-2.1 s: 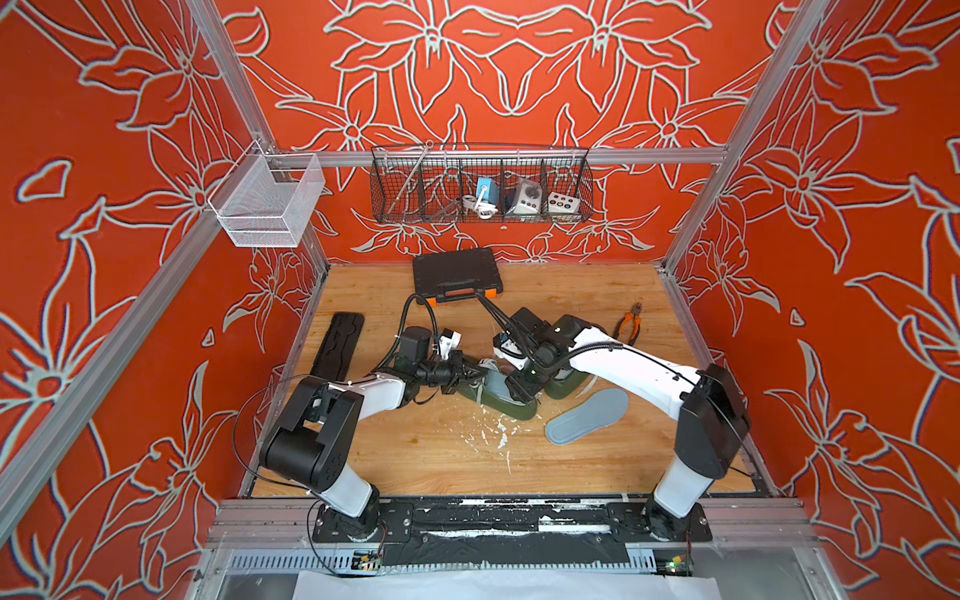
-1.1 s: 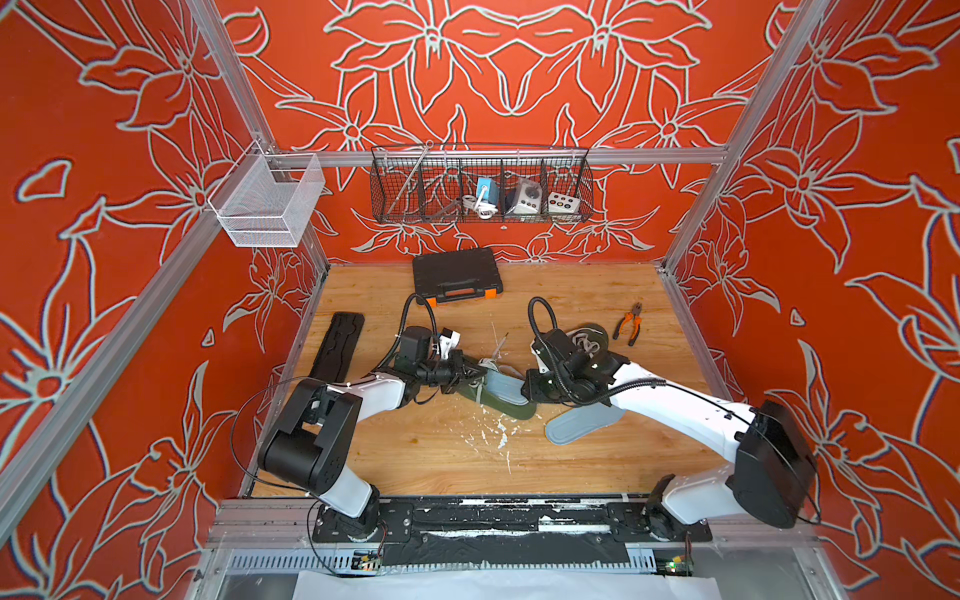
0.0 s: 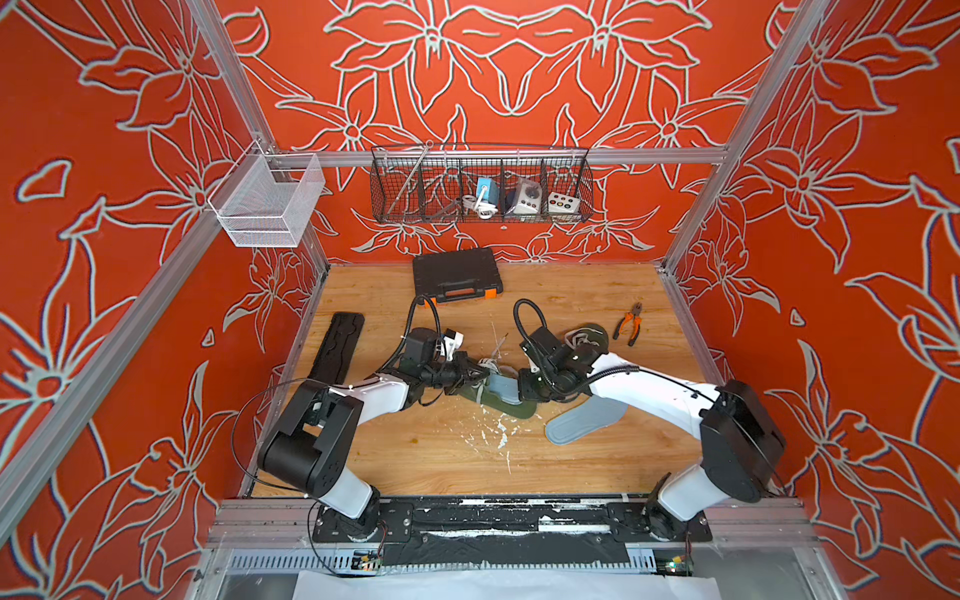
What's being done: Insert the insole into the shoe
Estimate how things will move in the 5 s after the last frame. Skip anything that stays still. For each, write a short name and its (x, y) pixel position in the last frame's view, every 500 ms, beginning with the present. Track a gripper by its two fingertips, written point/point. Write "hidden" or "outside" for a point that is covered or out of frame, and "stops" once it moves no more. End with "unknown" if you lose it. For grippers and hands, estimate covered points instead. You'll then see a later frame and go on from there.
green shoe: (494, 391) (492, 390) (489, 388) (494, 388) (494, 384) (490, 371) (483, 369) (481, 366) (489, 352) (503, 350) (501, 343)
grey-blue insole: (498, 385) (495, 385) (492, 382) (497, 381) (497, 377) (492, 366) (482, 365) (478, 364) (485, 353) (502, 351) (501, 345)
left gripper: (486, 371)/(483, 378) (486, 371)/(483, 378) (487, 374)/(485, 379) (490, 375)/(487, 381) (490, 369)/(487, 375) (485, 354)/(480, 361) (474, 347)/(470, 354) (477, 343)/(473, 349) (488, 333)/(483, 339) (504, 329)/(498, 334) (504, 324)/(497, 328)
right gripper: (518, 387)/(521, 397) (509, 388)/(513, 399) (506, 382)/(510, 391) (511, 378)/(516, 388) (518, 372)/(525, 384) (534, 361)/(542, 375) (554, 365)/(563, 376) (560, 370)/(569, 381) (570, 381)/(578, 393) (586, 396)/(591, 408) (589, 402)/(593, 414)

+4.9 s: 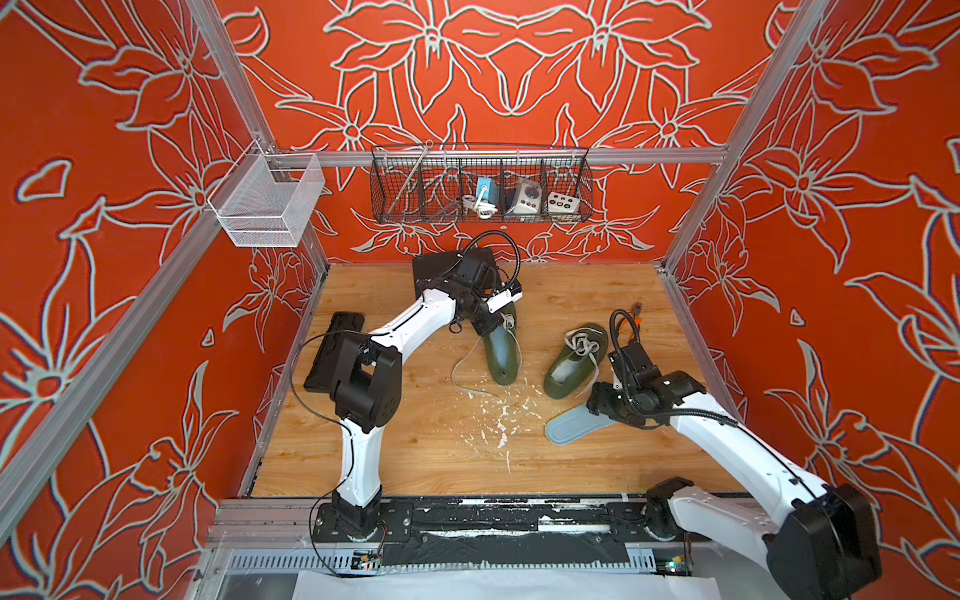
grey-blue insole: (586, 415) (586, 415) (586, 415) (583, 412) (598, 399) (591, 358) (547, 351) (536, 351) (525, 349) (514, 348) (512, 348)
left gripper: (502, 322)/(497, 327) (509, 328)/(498, 334) (518, 315)/(506, 327) (530, 349)/(514, 367) (533, 345)/(519, 364) (542, 336)/(526, 360) (540, 327)/(525, 343) (534, 326)/(520, 341) (519, 324)/(508, 340) (508, 323)/(496, 340) (503, 325)/(493, 342)
right gripper: (588, 400)/(593, 412) (595, 408)/(593, 421) (597, 409)/(595, 420) (602, 411)/(598, 421) (612, 399)/(610, 406) (609, 355)/(607, 361) (564, 343)/(564, 349) (539, 343)/(544, 351) (520, 348)/(527, 355) (505, 357)/(511, 365) (502, 358)/(508, 365)

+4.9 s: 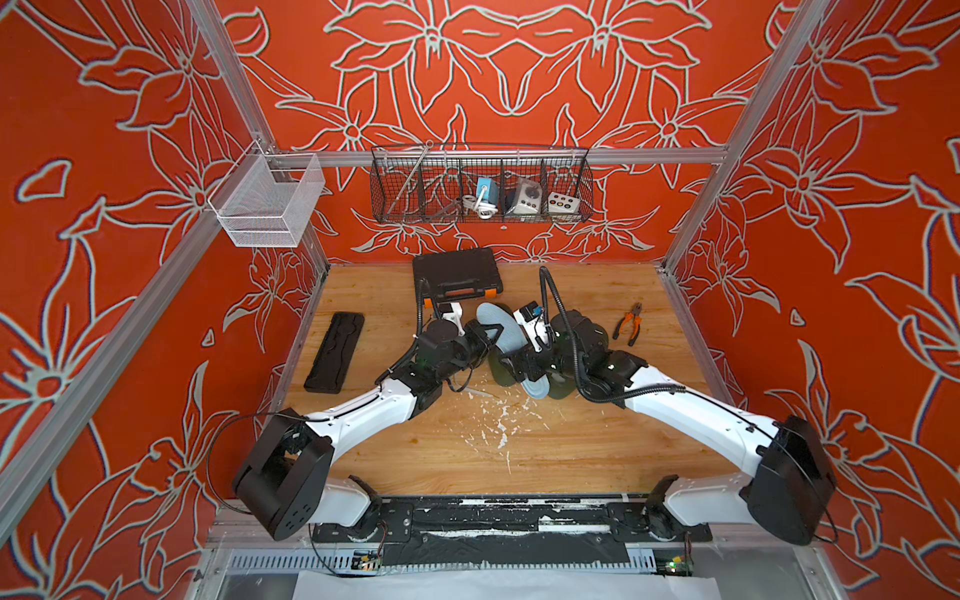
grey-blue insole: (513, 348) (510, 346) (549, 343) (622, 338) (628, 342) (634, 345) stops
left gripper: (504, 325)/(494, 342) (501, 324)/(490, 340) (515, 321)/(503, 337) (557, 339)/(540, 355) (570, 344)/(553, 358) (582, 349)/(566, 362) (585, 351)/(570, 363) (581, 352)/(566, 364) (578, 356)/(564, 367) stops
right gripper: (501, 358)/(507, 366) (504, 355)/(510, 363) (540, 348)/(544, 354) (613, 343)/(615, 349) (618, 345)/(620, 351) (623, 348)/(625, 354) (624, 350)/(625, 356) stops

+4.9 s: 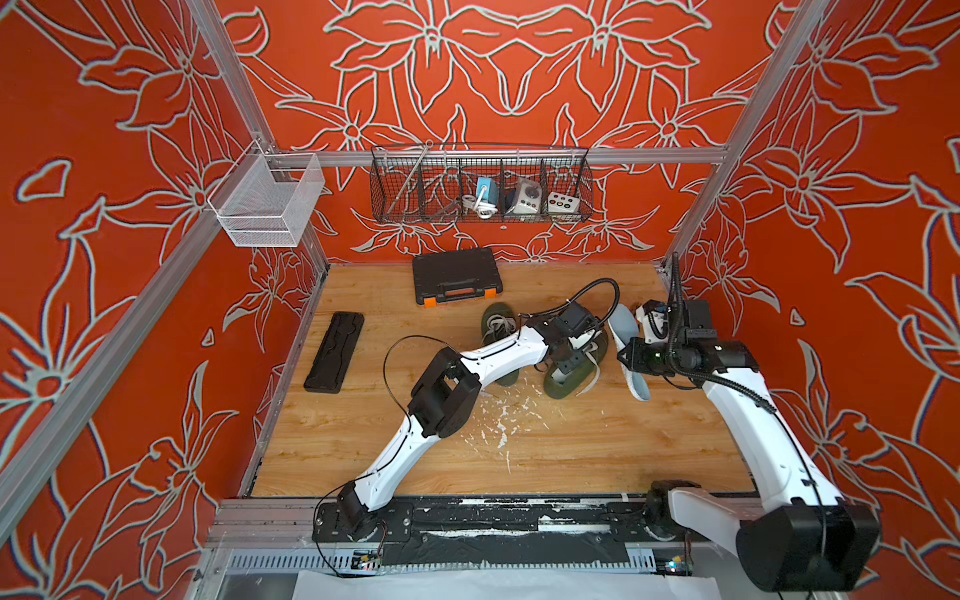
green shoe: (576, 361) (576, 359) (561, 362) (554, 365) stops
left gripper: (578, 361)/(566, 372) (575, 354)/(567, 359) (558, 354)/(550, 359) (556, 358)/(547, 364) (568, 357)/(556, 367) (571, 371)/(558, 376) (570, 371)/(557, 376) (569, 369)/(555, 375) stops

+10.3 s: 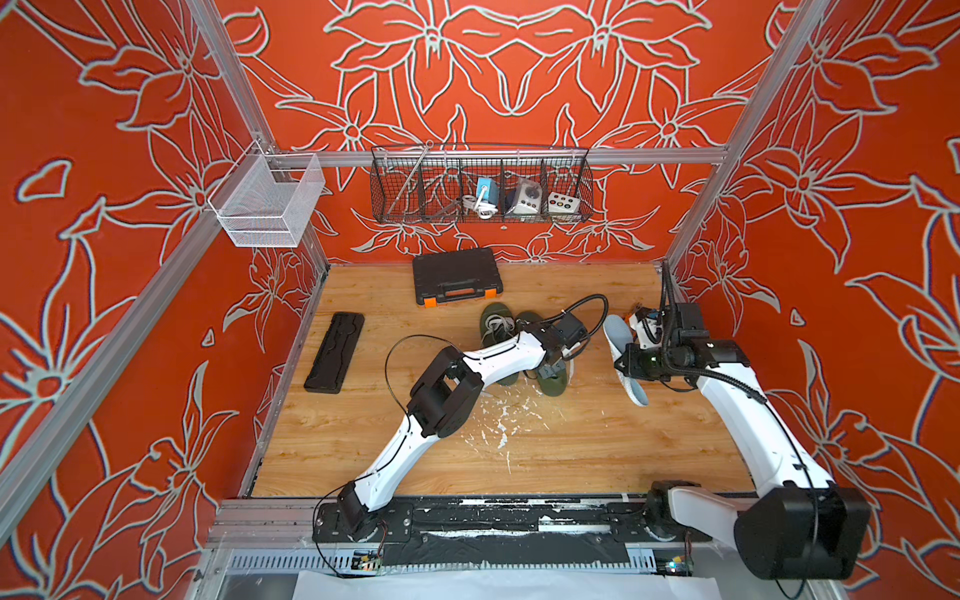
green shoe: (543, 354) (542, 352) (541, 352) (540, 351) (540, 348) (540, 346) (543, 352) (559, 362) (560, 366) stops
grey-blue insole: (624, 358) (624, 359) (624, 360) (624, 360) (622, 361) (622, 363) (622, 363) (616, 366) (607, 372) (603, 382) (594, 378)
left gripper: (550, 360)/(545, 363) (549, 355)/(543, 358) (549, 354)/(543, 357) (547, 355)/(542, 358) (546, 351)/(540, 354) (545, 347)/(539, 350) (546, 352)/(540, 355) (559, 358)/(553, 363) (563, 364)/(557, 368) (564, 367)/(558, 372) (567, 372)/(561, 376)
right gripper: (614, 361)/(615, 367) (614, 361)/(615, 367) (614, 361)/(615, 367) (614, 361)/(615, 367) (614, 363)/(615, 369) (614, 364)/(615, 371) (613, 365)/(614, 371) (607, 368)/(608, 374) (596, 373)/(598, 379) (591, 379)/(593, 385) (583, 375)/(585, 381)

